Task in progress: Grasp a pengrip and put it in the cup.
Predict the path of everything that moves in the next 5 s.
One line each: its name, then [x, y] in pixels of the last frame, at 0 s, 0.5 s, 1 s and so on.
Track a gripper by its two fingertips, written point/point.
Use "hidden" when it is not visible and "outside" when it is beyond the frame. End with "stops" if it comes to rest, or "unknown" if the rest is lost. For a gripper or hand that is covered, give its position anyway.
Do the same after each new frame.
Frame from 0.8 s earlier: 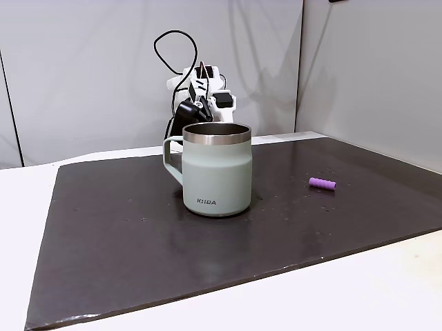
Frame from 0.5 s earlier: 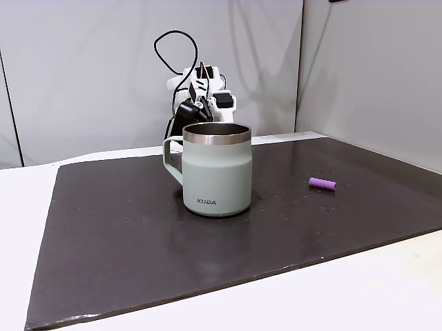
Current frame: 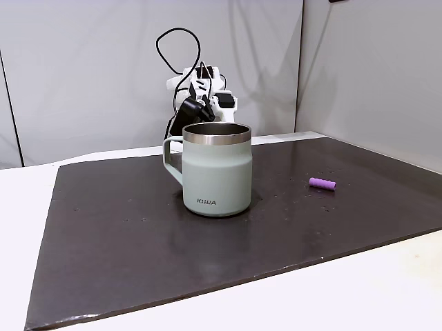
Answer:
purple pen grip: [323, 184] [323, 184] [323, 184] [323, 184] [323, 184] [323, 184] [320, 182] [304, 167] [260, 125] [221, 89] hidden
white robot gripper: [229, 152]/[233, 150] [258, 116]/[262, 112] [284, 122]/[289, 119] [308, 131]/[315, 130] [310, 162]/[318, 157] [312, 183]/[320, 176] [322, 188]/[328, 180] [305, 173]/[312, 167] [259, 131]/[269, 123] [219, 94]/[229, 87] [203, 97]/[233, 92]

